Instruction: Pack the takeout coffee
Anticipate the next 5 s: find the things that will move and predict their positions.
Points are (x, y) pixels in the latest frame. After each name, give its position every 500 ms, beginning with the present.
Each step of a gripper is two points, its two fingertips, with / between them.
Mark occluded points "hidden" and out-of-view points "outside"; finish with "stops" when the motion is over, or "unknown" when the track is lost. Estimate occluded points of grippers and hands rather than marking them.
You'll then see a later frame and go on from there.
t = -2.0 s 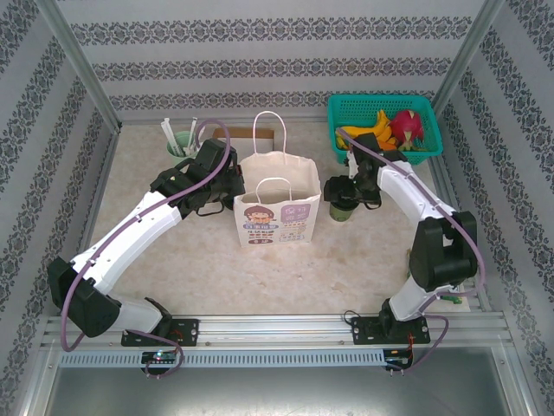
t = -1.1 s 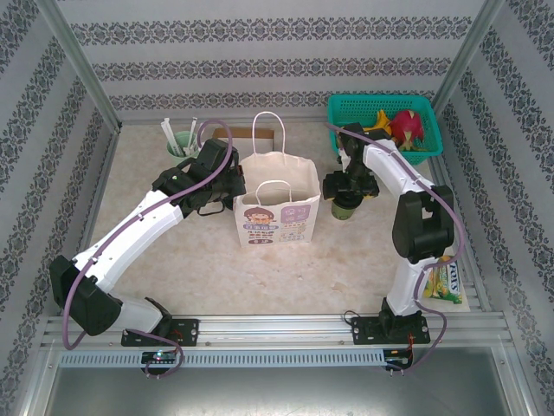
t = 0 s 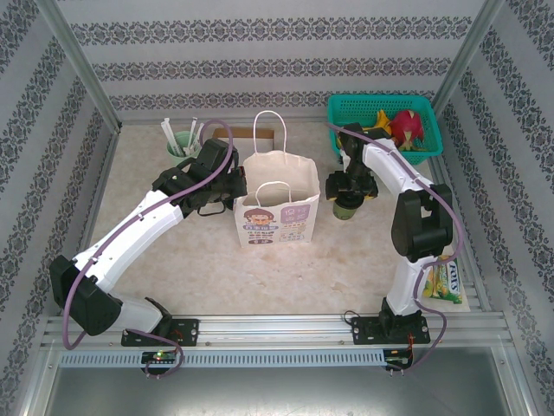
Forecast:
white printed paper bag: (277, 198) (280, 192) (295, 195) (298, 194) (292, 190) (299, 188) (303, 194) (304, 196) (304, 196) (304, 198) (304, 203)
green coffee cup with black lid: (347, 205) (353, 208) (359, 211) (358, 211) (367, 203) (377, 179) (347, 165) (321, 176) (320, 185) (316, 193) (307, 199)
robot's left gripper: (241, 184)/(241, 184) (248, 170)/(248, 170) (259, 154)/(271, 158) (231, 168)/(254, 167) (255, 169)/(256, 169) (265, 163)/(265, 163) (270, 167)/(270, 167) (271, 167)/(271, 168) stops
robot's right gripper: (335, 199)/(362, 199) (341, 203)/(368, 202) (348, 207)/(375, 207) (347, 206)/(373, 206) (355, 200)/(383, 200) (365, 178)/(398, 177) (333, 167)/(365, 160) (304, 180)/(332, 171) (303, 189)/(330, 184) (305, 190)/(332, 184) (292, 200)/(317, 192)

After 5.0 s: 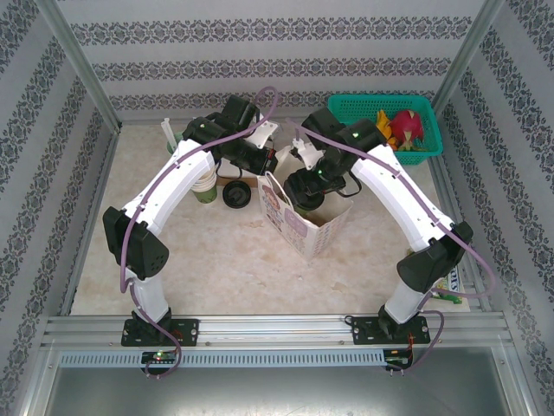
white printed paper bag: (304, 203) (304, 193) (304, 190) (304, 189) (302, 193) (300, 200) (297, 206) stops
green coffee cup with black lid: (307, 199) (316, 204) (315, 208) (312, 212) (311, 215) (310, 218) (310, 220) (310, 221) (310, 221) hidden hidden
robot's left gripper: (274, 169)/(275, 169) (274, 162)/(274, 162) (275, 160)/(275, 160) (278, 157)/(278, 157) (275, 170)/(275, 170) (271, 176)/(272, 176) stops
robot's right gripper: (292, 200)/(317, 192) (304, 204)/(331, 194) (302, 214)/(327, 203) (300, 214)/(325, 203) (294, 228)/(319, 217) (294, 223)/(318, 212) (297, 230)/(321, 218) stops

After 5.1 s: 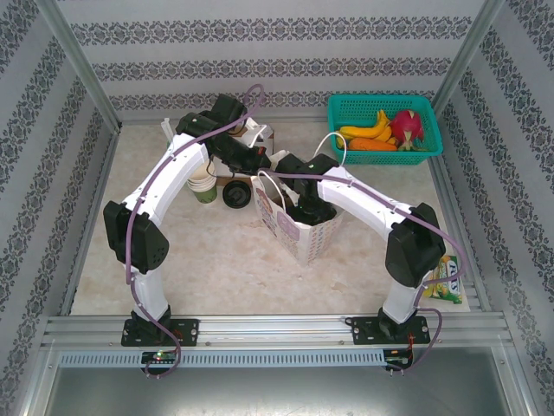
robot's right gripper: (296, 233)/(319, 221) (296, 235)/(319, 223) (296, 236)/(319, 225) (296, 237)/(319, 225) (296, 238)/(319, 226) (297, 239)/(320, 228) (298, 240)/(321, 229) (299, 244)/(321, 232) (299, 244)/(321, 233) (298, 242)/(320, 231) (293, 235)/(318, 225)

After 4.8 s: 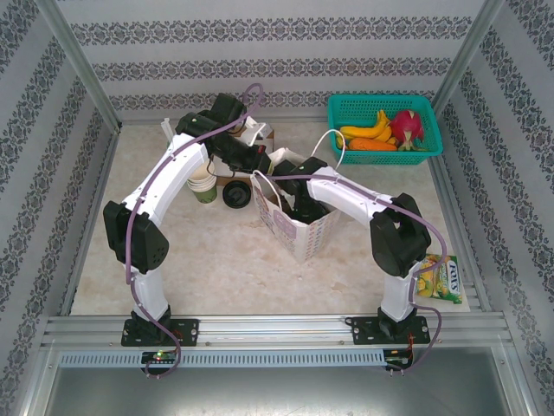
white printed paper bag: (295, 206) (297, 206) (296, 204) (296, 203) (297, 203) (298, 202) (298, 200) (297, 201) (294, 200) (289, 199) (288, 198)
green coffee cup with black lid: hidden hidden (308, 224) (308, 224) (308, 224) (310, 223) (311, 223) (313, 223) (313, 219) (307, 210) (305, 208)
robot's left gripper: (269, 171)/(270, 171) (270, 170)/(270, 170) (270, 170)/(270, 170) (270, 170)/(270, 170) (270, 170)/(270, 170) (270, 170)/(270, 170) (270, 169)/(271, 169) (268, 170)/(271, 170) (246, 164)/(269, 165) (162, 148)/(197, 140) (159, 150)/(188, 140)
robot's right gripper: (294, 238)/(317, 228) (292, 229)/(320, 219) (290, 220)/(320, 210) (290, 218)/(320, 208) (290, 218)/(321, 208) (293, 201)/(324, 191) (303, 184)/(336, 175) (340, 189)/(366, 199) (335, 190)/(341, 192) (327, 170)/(329, 170) (318, 162)/(339, 164)

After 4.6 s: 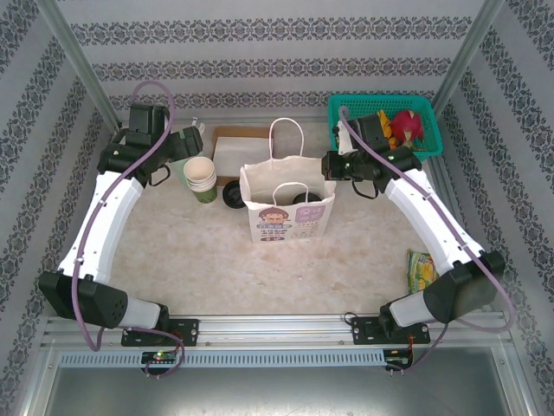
white paper-wrapped straw: (190, 149) hidden hidden hidden hidden hidden (189, 141) (202, 153) (230, 171) (241, 176) (257, 186)
robot's left gripper: (159, 149)/(193, 140) (163, 149)/(189, 141) (189, 140)/(201, 142) (186, 144)/(193, 146) (190, 149)/(194, 150) (191, 146)/(191, 147) (170, 137)/(170, 137) (175, 171)/(176, 171) (203, 176)/(203, 176) (217, 171)/(217, 171) (236, 171)/(236, 171)
robot's right gripper: (324, 167)/(326, 168) (321, 156)/(347, 159) (349, 134)/(379, 146) (356, 132)/(385, 147) (356, 132)/(385, 147) (353, 133)/(382, 148) (337, 134)/(366, 144) (330, 135)/(359, 143) (324, 140)/(352, 147) (314, 150)/(341, 153) (306, 161)/(330, 163)

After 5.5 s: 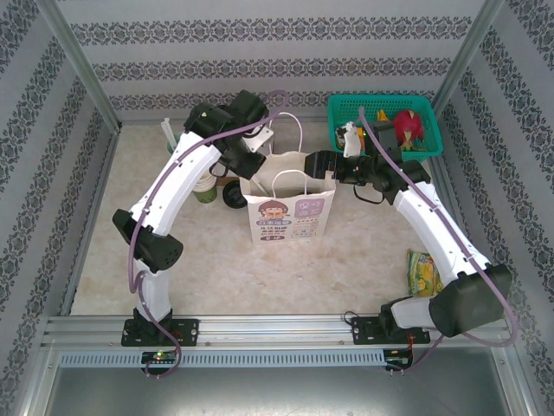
white printed paper bag: (287, 196) (287, 196) (287, 196) (287, 196) (287, 196) (287, 196) (287, 194) (279, 196) (248, 211) (230, 217) (227, 218)
green coffee cup with black lid: (305, 207) (305, 207) (305, 207) (305, 207) (305, 207) (305, 207) (303, 206) (296, 208) (271, 225) (256, 231) hidden
white paper-wrapped straw: (264, 190) (267, 193) (279, 193) (291, 193) (299, 192) (299, 192) (296, 191) (288, 193) (268, 210) (251, 215) (248, 206)
robot's left gripper: (248, 171)/(249, 171) (253, 173)/(257, 176) (274, 168)/(284, 174) (274, 162)/(297, 172) (240, 156)/(271, 165) (230, 164)/(255, 168) (248, 160)/(256, 163) (245, 164)/(245, 164) (216, 176)/(216, 176) (195, 182)/(195, 182) (189, 186)/(189, 186)
robot's right gripper: (305, 166)/(329, 170) (305, 166)/(328, 170) (304, 166)/(328, 171) (304, 165)/(327, 170) (304, 163)/(328, 168) (301, 165)/(324, 171) (301, 165)/(324, 171) (311, 158)/(336, 163) (311, 147)/(337, 155) (283, 157)/(305, 163) (269, 173)/(281, 176)

